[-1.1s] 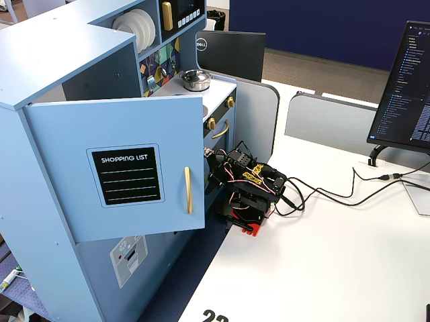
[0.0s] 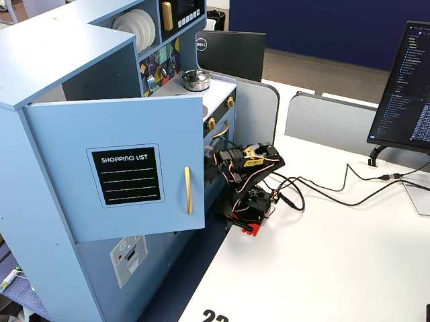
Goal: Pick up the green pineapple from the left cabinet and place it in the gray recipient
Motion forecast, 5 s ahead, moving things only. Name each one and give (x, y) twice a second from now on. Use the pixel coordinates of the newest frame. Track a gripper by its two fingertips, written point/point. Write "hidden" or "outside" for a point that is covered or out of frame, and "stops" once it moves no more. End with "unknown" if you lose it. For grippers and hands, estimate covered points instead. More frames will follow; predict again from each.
black robot gripper: (190, 184)/(192, 188) (176, 169)/(179, 181) (167, 169)/(169, 182) (161, 168)/(164, 181) (155, 169)/(157, 180) (149, 170)/(151, 178) (165, 155)/(166, 162) (175, 122)/(174, 129) (172, 94)/(166, 100) (167, 111)/(161, 118) (200, 144)/(198, 148)

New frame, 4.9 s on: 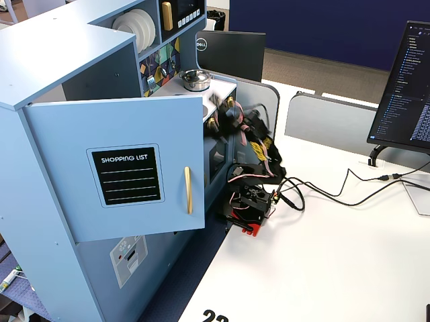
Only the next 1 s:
black robot gripper: (199, 132)/(197, 137) (203, 191)/(204, 193) (206, 193)/(208, 194)

